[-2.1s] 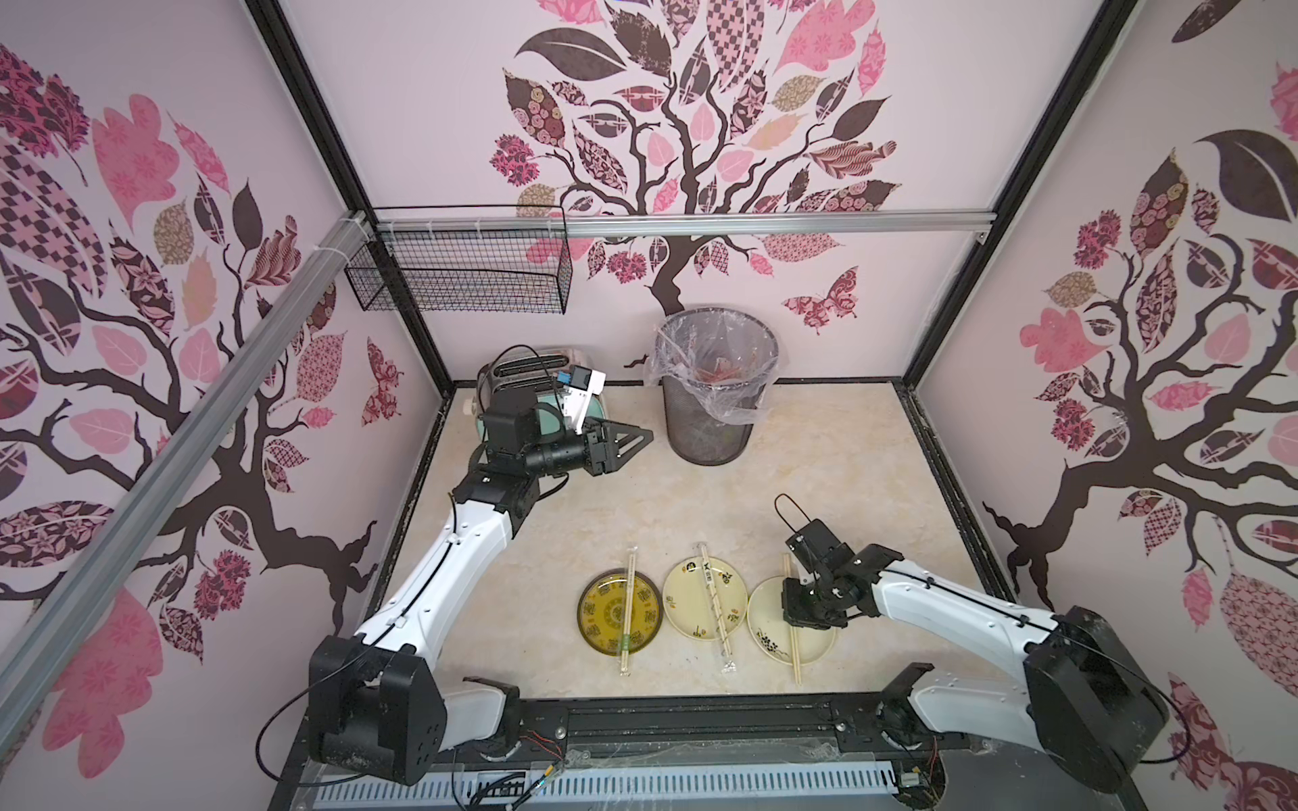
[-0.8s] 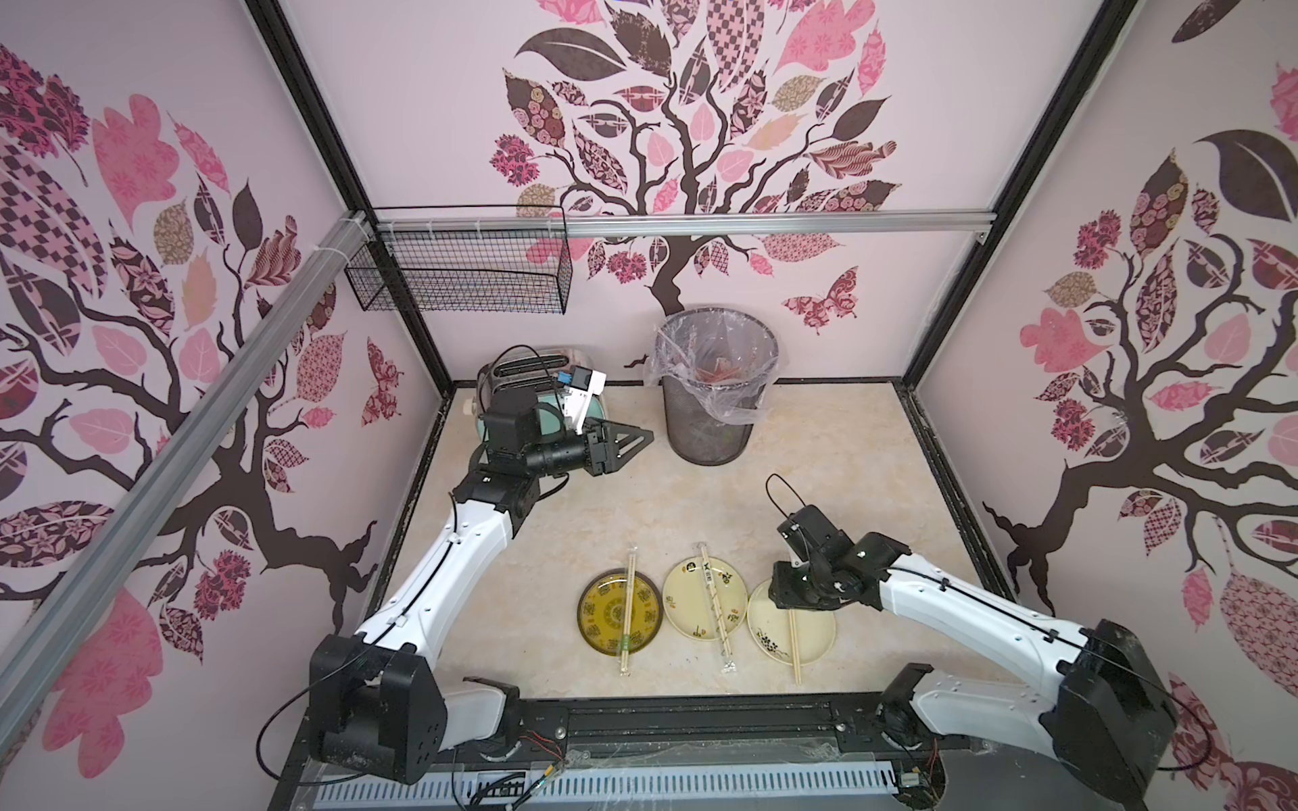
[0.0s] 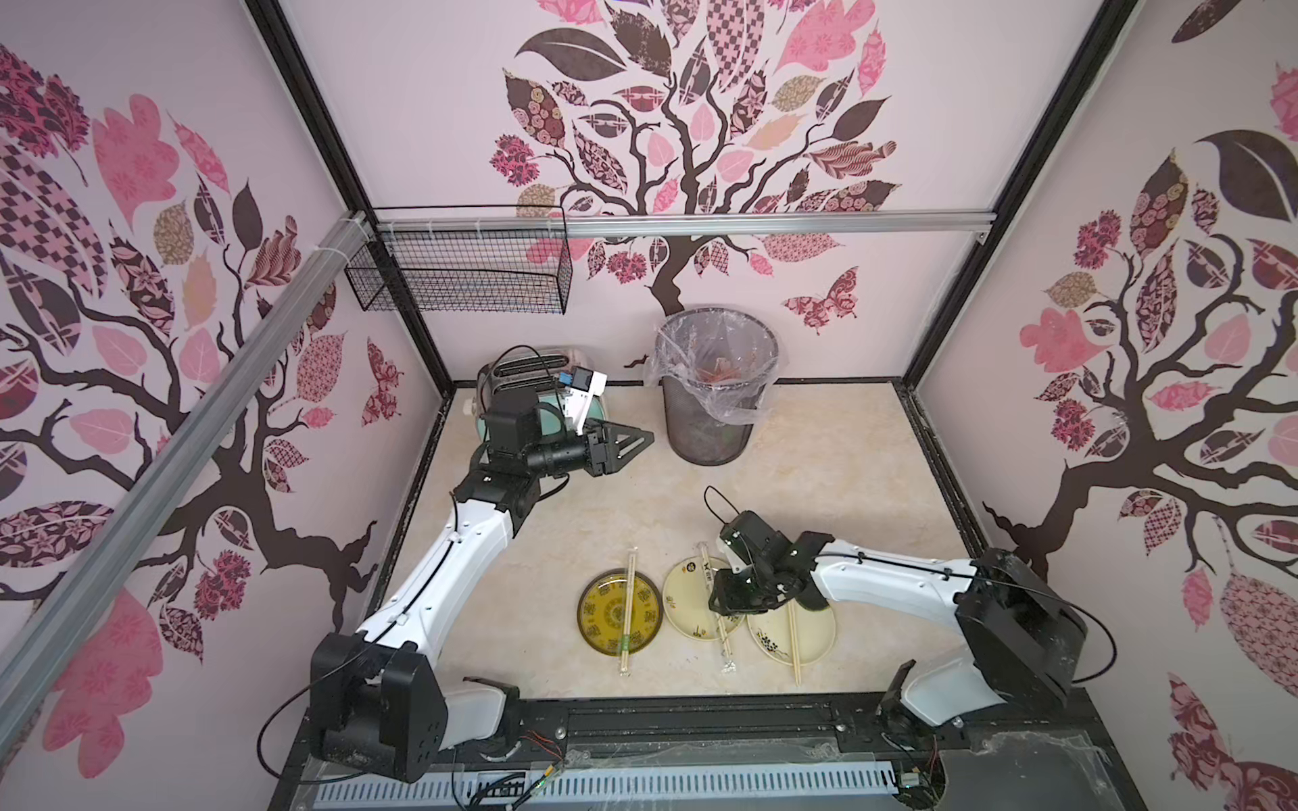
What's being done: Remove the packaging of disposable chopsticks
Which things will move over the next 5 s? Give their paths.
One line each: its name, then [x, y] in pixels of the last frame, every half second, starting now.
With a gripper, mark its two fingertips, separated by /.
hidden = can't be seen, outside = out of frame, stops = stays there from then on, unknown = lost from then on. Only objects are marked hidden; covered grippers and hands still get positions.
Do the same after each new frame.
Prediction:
wooden chopsticks: [716, 602] [717, 599] [717, 543] [709, 509] [700, 512] [697, 514] [687, 507] [674, 495] [682, 504] [694, 514] [700, 505]
clear plastic chopstick wrapper: [716, 608] [718, 603] [718, 548] [709, 515] [700, 518] [697, 520] [687, 513] [674, 501] [682, 511] [693, 530] [696, 543]
robot's left gripper: [641, 432]/[652, 437] [641, 432]/[652, 437] [641, 433]/[652, 438] [641, 430]/[652, 439] [688, 468]/[693, 483] [703, 479]/[706, 486] [702, 480]/[703, 481] [681, 459]/[681, 459] [701, 474]/[701, 474] [700, 490]/[701, 492] [707, 513]/[709, 516]
robot's right gripper: [710, 606]/[727, 606] [712, 609]/[718, 608] [713, 551]/[715, 550] [694, 510]/[695, 509] [693, 524]/[694, 521] [687, 534]/[688, 531] [682, 542]/[686, 529] [673, 549]/[673, 547] [678, 559]/[678, 558] [685, 569]/[686, 567] [688, 552]/[688, 551]

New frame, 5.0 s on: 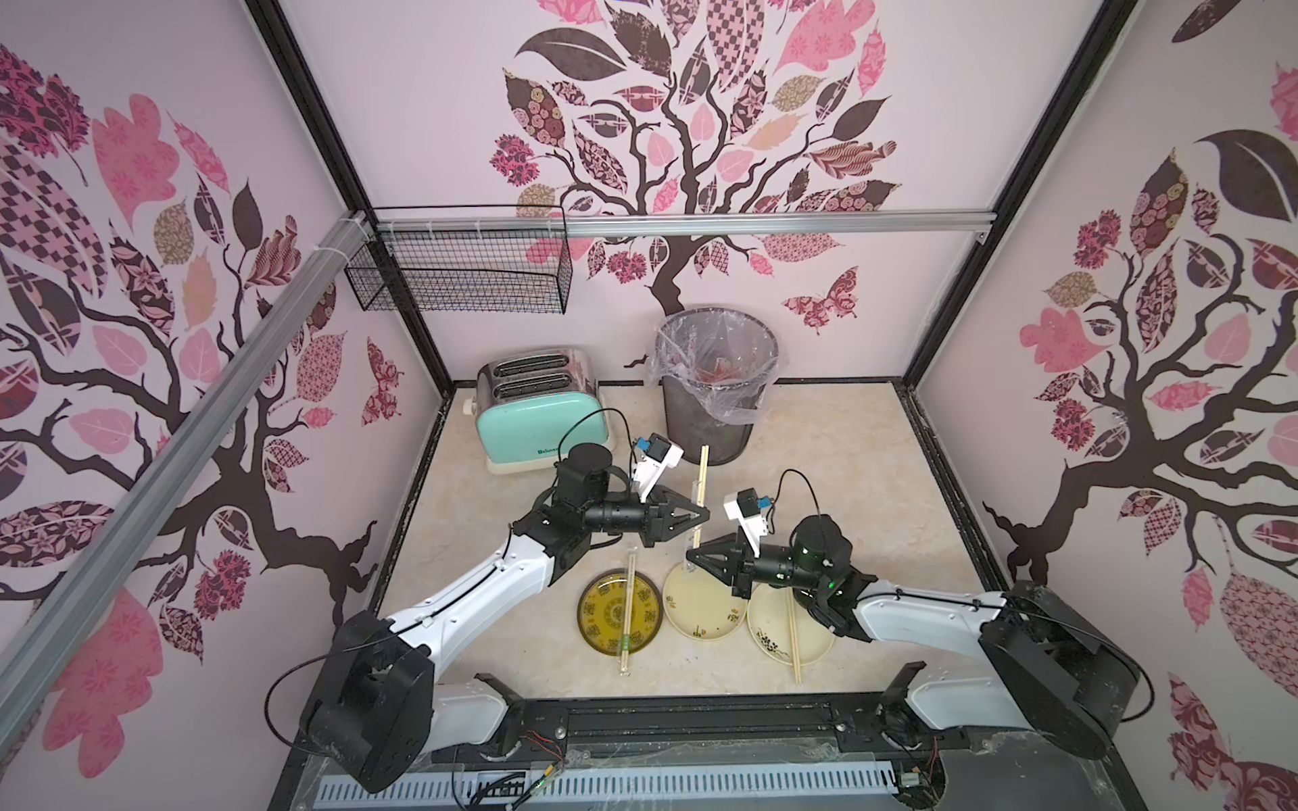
clear plastic chopstick wrapper: [696, 543] [700, 515] [700, 515] [699, 520] [698, 532] [698, 543] [699, 549] [700, 553] [701, 542] [703, 528] [704, 519]
robot's left gripper: [707, 513]/[709, 516] [693, 458]/[703, 471] [712, 475]/[715, 479] [715, 478]/[716, 479] [710, 497]/[711, 499] [708, 509]/[710, 510] [710, 521]/[712, 523] [712, 539]/[716, 542] [711, 508]/[724, 518] [712, 470]/[720, 476] [714, 483]/[716, 485]

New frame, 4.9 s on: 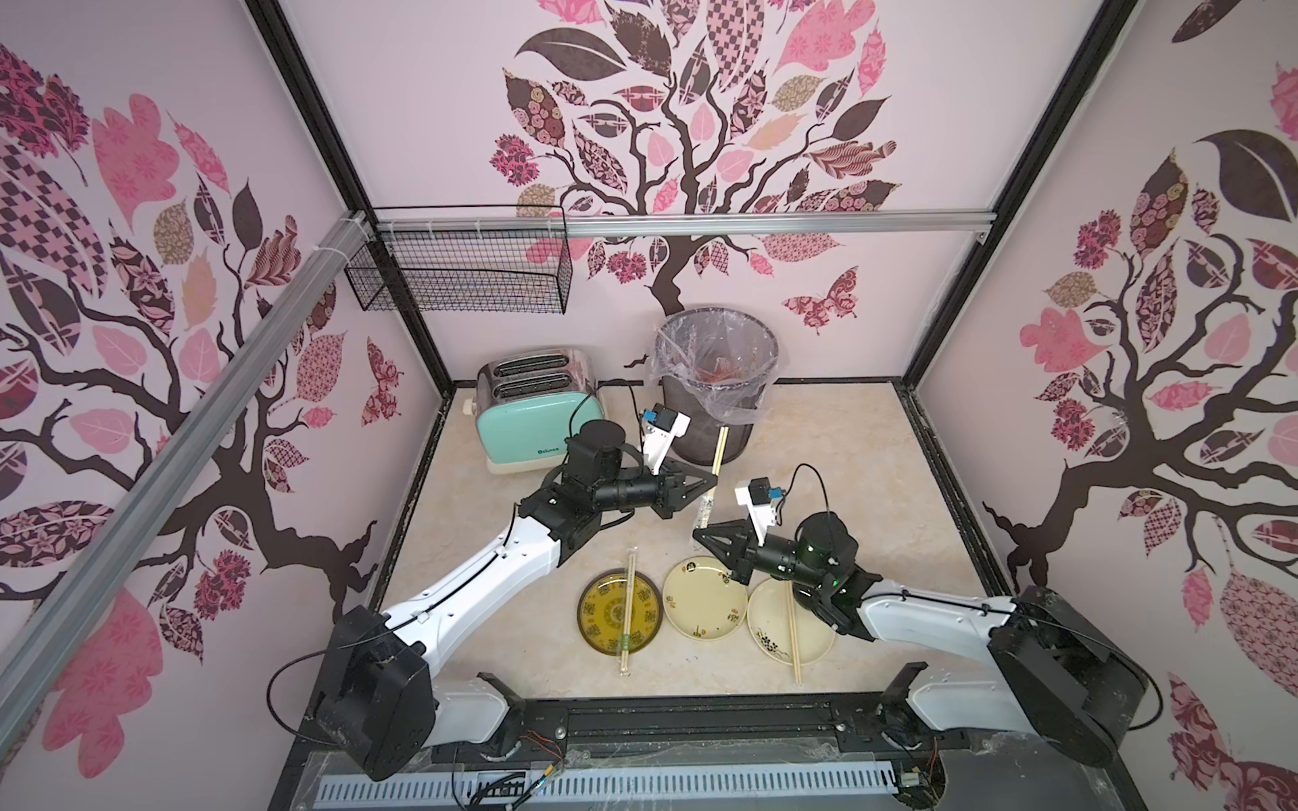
wooden chopsticks: [712, 483] [716, 489] [712, 499] [712, 503] [716, 484] [714, 483] [712, 478] [694, 462] [673, 456] stops
clear plastic chopstick wrapper: [704, 517] [706, 529] [706, 543] [706, 549] [706, 527] [706, 525] [704, 521] [694, 511] [680, 509] stops
robot's left gripper: [715, 480]/[717, 481] [715, 500]/[718, 502] [712, 515]/[715, 517] [710, 527]/[714, 530] [693, 476]/[709, 485] [714, 464]/[727, 473] [722, 466]/[722, 466] [703, 443]/[703, 443] [675, 432]/[675, 432] stops
robot's right gripper: [694, 531]/[695, 530] [696, 536]/[696, 535] [696, 546]/[697, 544] [698, 548]/[699, 546] [697, 533]/[697, 532] [695, 534]/[696, 533] [693, 535]/[693, 533] [685, 537]/[686, 535] [677, 554]/[679, 551] [670, 515]/[677, 501] [676, 535]/[676, 535]

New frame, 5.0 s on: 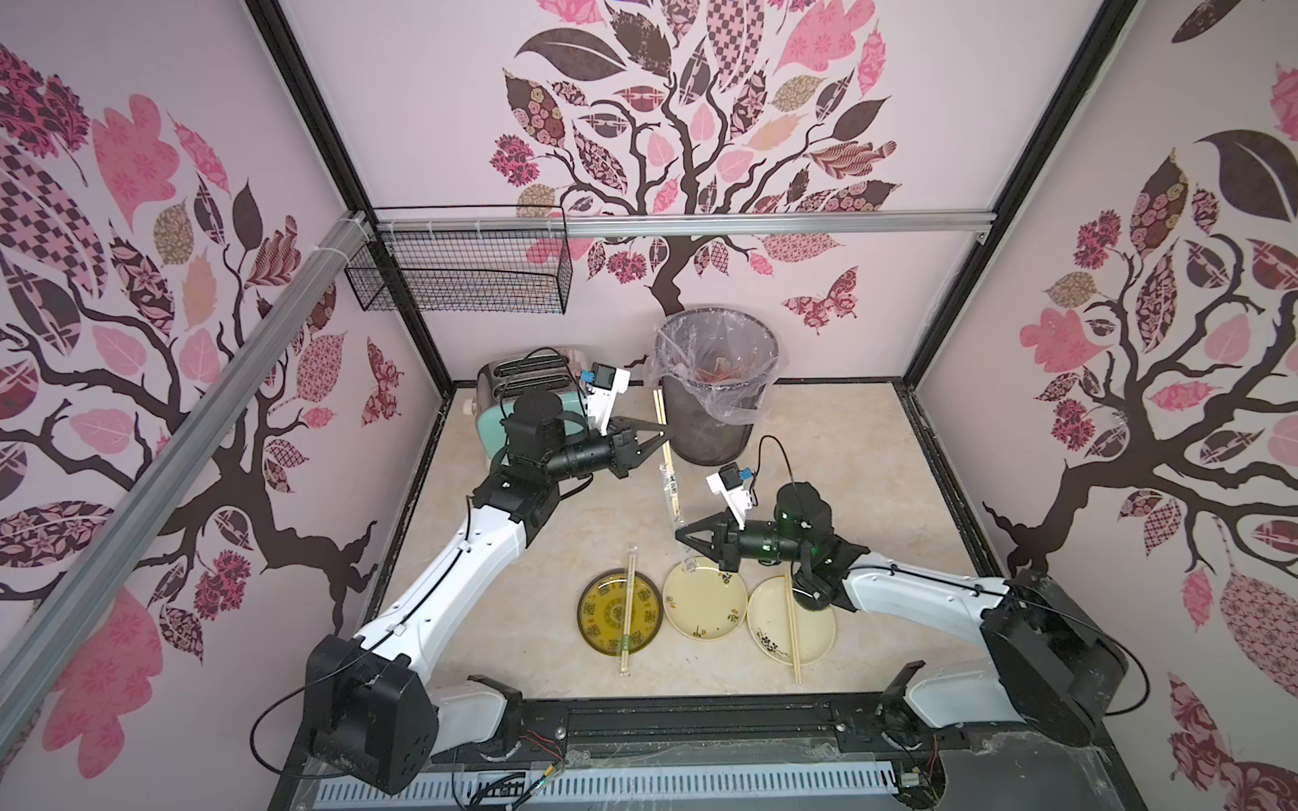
clear plastic chopstick wrapper: [675, 509] [675, 511] [677, 517] [685, 544] [708, 519] [738, 452] [731, 335] [708, 294] [705, 313] [705, 335] [691, 341]
robot's right gripper: [676, 535]/[676, 535] [676, 555]/[681, 544] [669, 520]/[674, 510] [678, 546]/[679, 545] [695, 542]/[695, 541] [742, 487]/[743, 487] [735, 342]/[736, 342] [705, 291]/[706, 291] [704, 331]/[704, 331] [701, 342]/[708, 339] [695, 340]/[713, 335]

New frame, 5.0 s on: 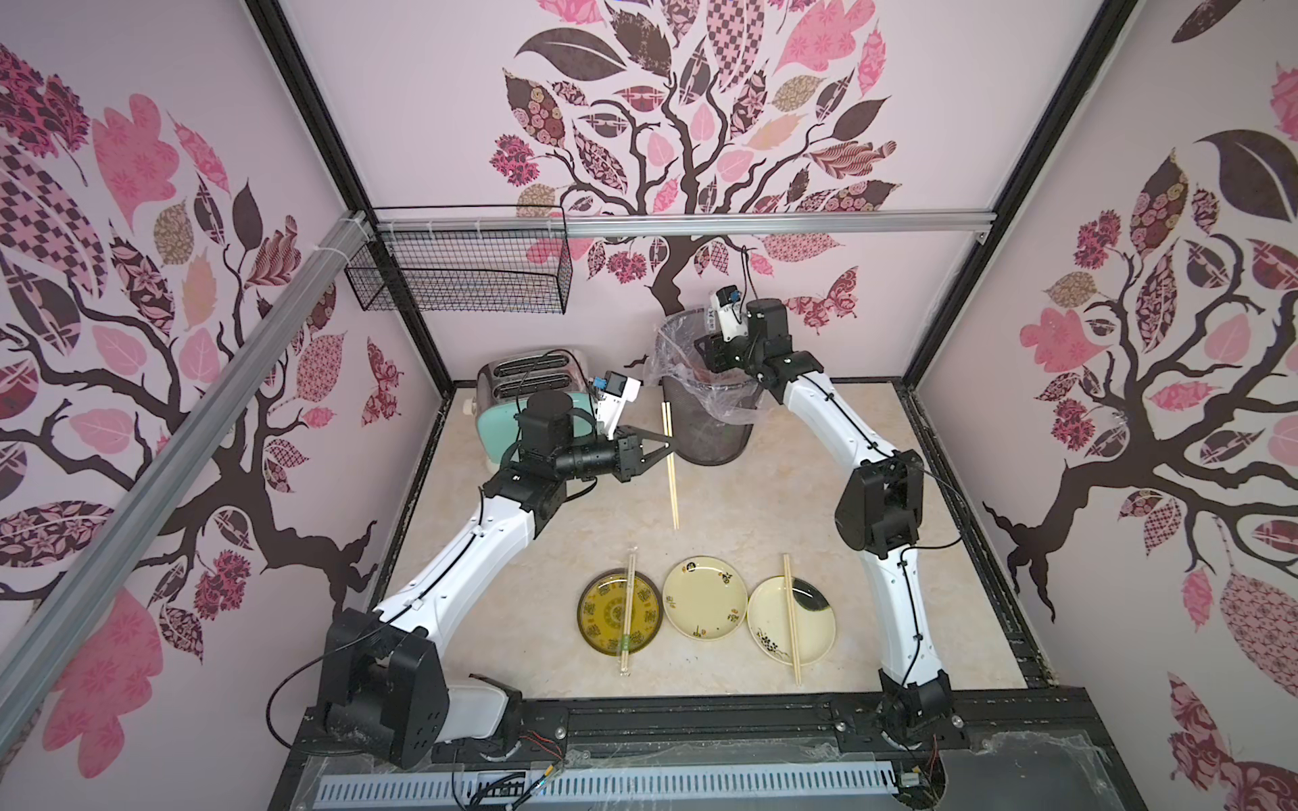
wooden chopsticks: [671, 466] [671, 466] [671, 466] [674, 470] [693, 519] [700, 595] stops
robot's left gripper: [676, 443]/[676, 443] [676, 443]/[676, 443] [676, 443]/[676, 443] [678, 441]/[678, 441] [696, 493]/[696, 493] [707, 574]/[707, 574] stops
robot's right gripper: [696, 341]/[713, 336] [700, 308]/[727, 300] [724, 329]/[753, 320] [755, 461]/[778, 453] [762, 542]/[780, 534] [739, 596]/[755, 585] stops

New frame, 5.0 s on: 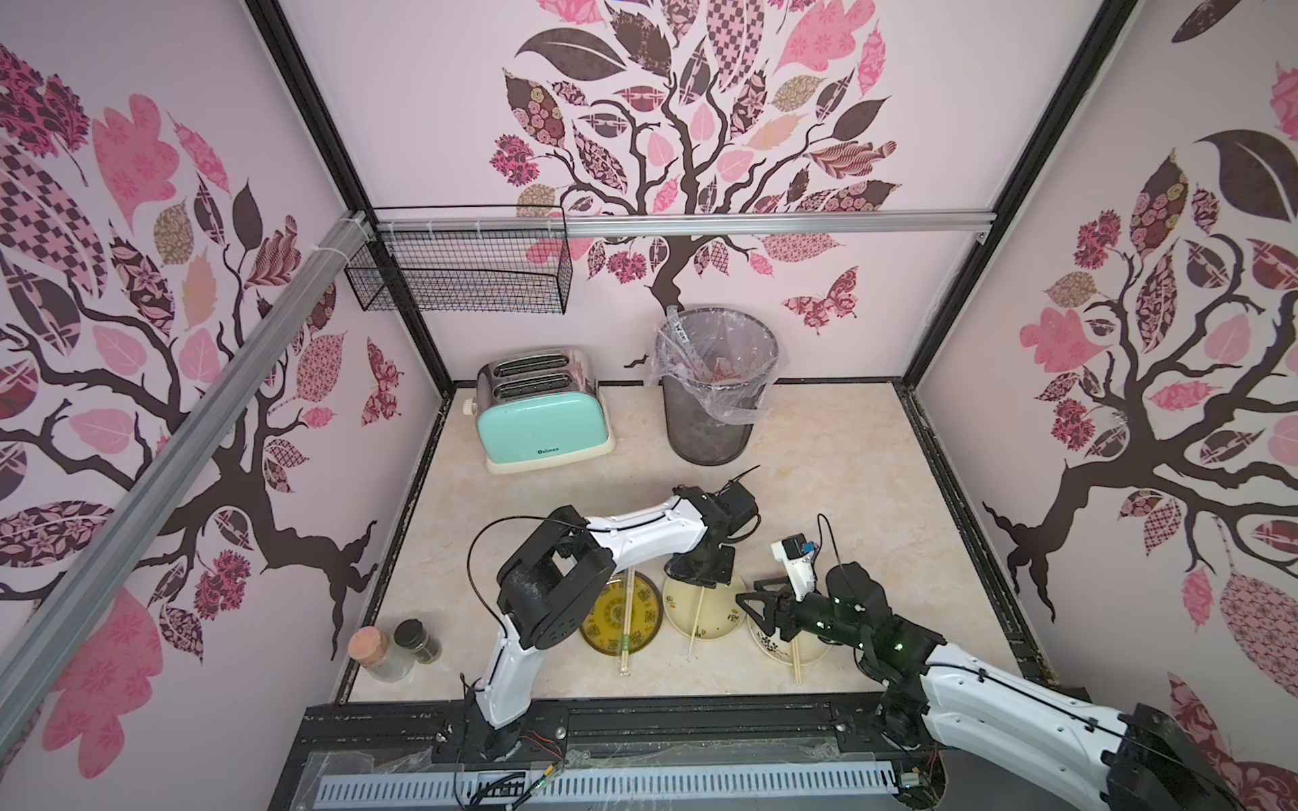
robot's left gripper: [703, 582]/[707, 583] [701, 583]/[707, 584] [699, 582]/[710, 584] [697, 581]/[709, 583] [696, 588]/[711, 591] [699, 592]/[708, 593] [697, 591]/[710, 594] [698, 581]/[713, 584] [666, 566]/[682, 568] [613, 583]/[633, 581] [622, 596]/[638, 594]
robot's right gripper: [736, 599]/[753, 587] [736, 599]/[753, 587] [736, 599]/[753, 587] [736, 599]/[753, 587] [736, 600]/[753, 587] [736, 600]/[753, 587] [736, 600]/[754, 587] [736, 602]/[754, 589] [736, 606]/[754, 594] [706, 619]/[722, 602] [699, 616]/[715, 598]

